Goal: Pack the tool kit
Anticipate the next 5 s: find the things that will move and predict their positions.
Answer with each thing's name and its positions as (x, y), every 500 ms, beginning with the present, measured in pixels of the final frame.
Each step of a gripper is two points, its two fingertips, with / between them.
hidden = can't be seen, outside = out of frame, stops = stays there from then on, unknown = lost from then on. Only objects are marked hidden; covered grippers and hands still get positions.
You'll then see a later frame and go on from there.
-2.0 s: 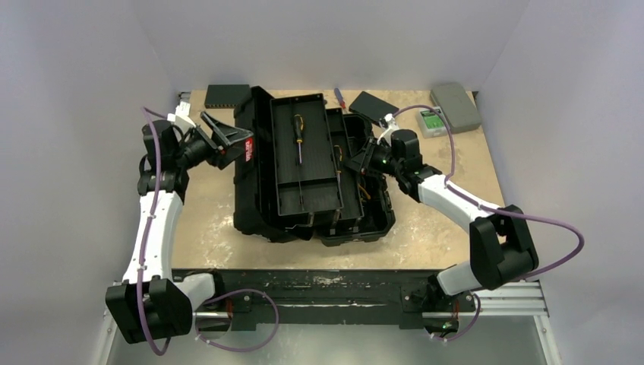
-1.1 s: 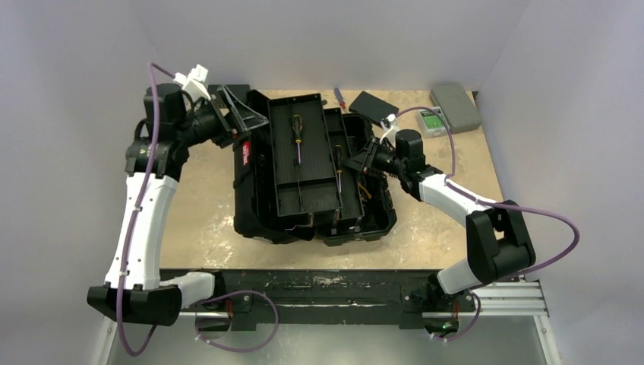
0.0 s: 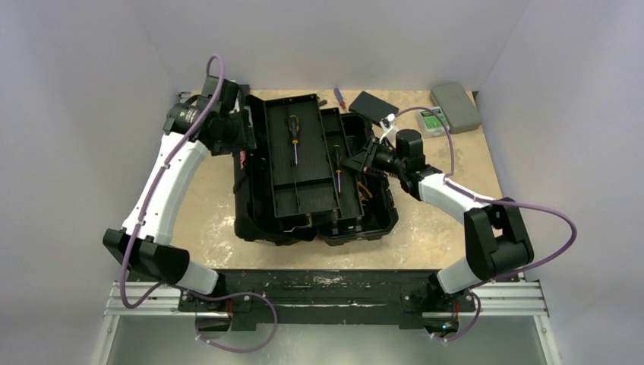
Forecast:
black plastic toolbox: (312, 170) (314, 171) (315, 171) (320, 168) (333, 166) (342, 168) (330, 166) (319, 165) (299, 164) (299, 160) (301, 154)
robot's left gripper: (231, 151)/(252, 148) (237, 157)/(255, 156) (239, 160)/(243, 160) (257, 126)/(261, 127) (279, 120)/(282, 122) (288, 122)/(291, 123) (274, 119)/(277, 121) (269, 118)/(272, 120) (277, 109)/(280, 111) (310, 110)/(311, 113) (330, 121)/(331, 123)
robot's right gripper: (347, 164)/(350, 165) (346, 164)/(349, 164) (346, 163)/(349, 164) (355, 157)/(359, 159) (376, 168)/(390, 172) (390, 169)/(409, 177) (416, 151)/(437, 162) (392, 190)/(405, 197) (356, 200)/(368, 204) (343, 197)/(354, 201) (343, 196)/(354, 200)

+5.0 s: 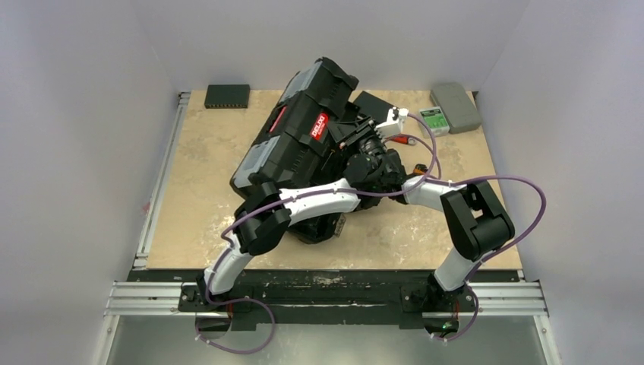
black plastic toolbox: (301, 153) (307, 166) stops
robot's left gripper: (330, 121)/(333, 125) (314, 124)/(343, 133) (266, 139)/(306, 138) (270, 166)/(308, 172) (260, 163)/(292, 176) (274, 186)/(304, 201) (281, 167)/(311, 185) (295, 152)/(324, 173) (299, 129)/(330, 147) (316, 108)/(346, 121) (328, 112)/(356, 124)
robot's right gripper: (343, 196)/(354, 200) (337, 190)/(348, 193) (343, 185)/(355, 189) (349, 180)/(362, 182) (360, 190)/(371, 192) (353, 206)/(354, 207) (340, 203)/(341, 204) (340, 206)/(340, 206) (364, 187)/(365, 187) (365, 152)/(366, 153) (352, 147)/(353, 148)

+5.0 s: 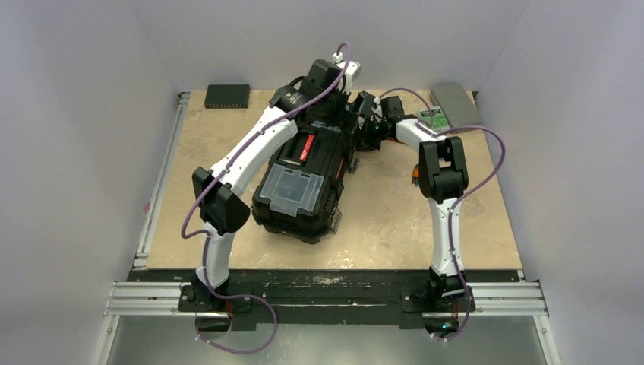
black plastic toolbox: (307, 166) (300, 182) (298, 186) (294, 189) (292, 191) (292, 191) (292, 191) (287, 195) stops
robot's left gripper: (328, 112)/(355, 125) (338, 122)/(360, 146) (323, 133)/(346, 157) (318, 145)/(338, 166) (336, 156)/(352, 177) (325, 153)/(341, 171) (322, 151)/(339, 168) (323, 150)/(340, 167) (336, 163)/(352, 181) (342, 176)/(353, 189) (344, 185)/(352, 193)
robot's right gripper: (351, 149)/(352, 150) (350, 171)/(350, 171) (351, 173)/(351, 174) (352, 176)/(353, 176) (353, 176)/(353, 176) (351, 180)/(352, 181) (343, 186)/(344, 186) (349, 196)/(350, 196) stops

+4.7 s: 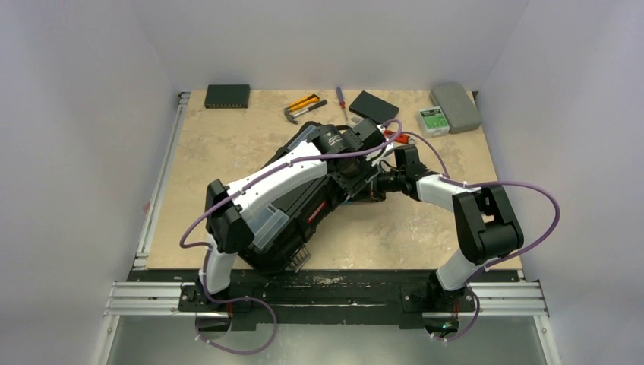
robot's left gripper: (342, 180)/(353, 192) (347, 190)/(353, 196) (353, 194)/(361, 202) (353, 196)/(354, 197) (352, 194)/(353, 194) (347, 189)/(348, 190) (349, 190)/(349, 191) (349, 182)/(350, 183) (341, 175)/(351, 181) (310, 141)/(330, 152) (260, 157)/(282, 163)
robot's right gripper: (348, 199)/(349, 199) (348, 199)/(349, 199) (348, 199)/(349, 200) (351, 198)/(351, 198) (353, 195)/(353, 195) (363, 201)/(374, 208) (364, 201)/(375, 207) (358, 198)/(364, 204) (347, 187)/(353, 193) (342, 177)/(351, 186) (341, 175)/(351, 187)

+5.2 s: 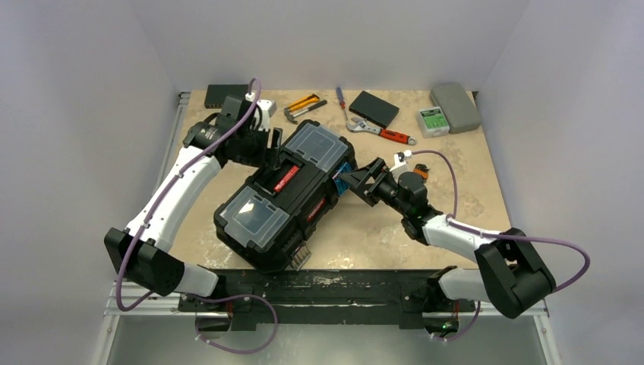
black plastic toolbox: (287, 196) (287, 196) (281, 191) (273, 184) stops
robot's left gripper: (257, 160)/(279, 165) (259, 160)/(278, 161) (256, 160)/(273, 157) (249, 156)/(266, 151) stops
robot's right gripper: (340, 175)/(350, 187) (342, 175)/(353, 188) (334, 165)/(346, 180) (317, 146)/(329, 162) (318, 147)/(330, 161) (322, 158)/(335, 171) (328, 165)/(332, 169) (342, 168)/(344, 169) (318, 150)/(333, 156) (314, 140)/(321, 144) (317, 140)/(319, 142)

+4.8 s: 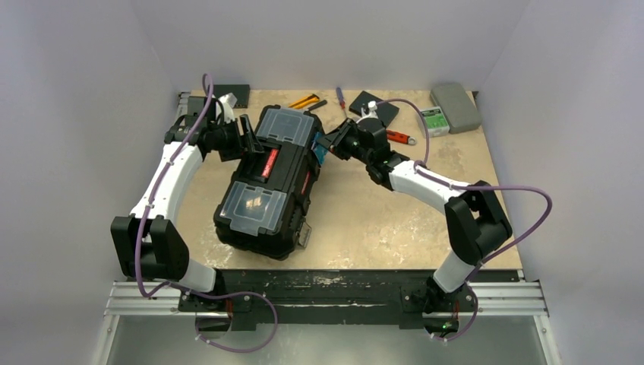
robot's left gripper: (247, 156)/(264, 151) (246, 156)/(262, 152) (242, 138)/(266, 138) (257, 142)/(282, 144) (240, 148)/(264, 145) (237, 152)/(260, 147) (240, 156)/(260, 151) stops
robot's right gripper: (317, 140)/(320, 143) (319, 141)/(322, 143) (317, 144)/(327, 152) (310, 144)/(322, 156) (308, 146)/(315, 157) (305, 142)/(314, 154) (304, 139)/(313, 152) (308, 141)/(320, 153) (312, 147)/(323, 157) stops

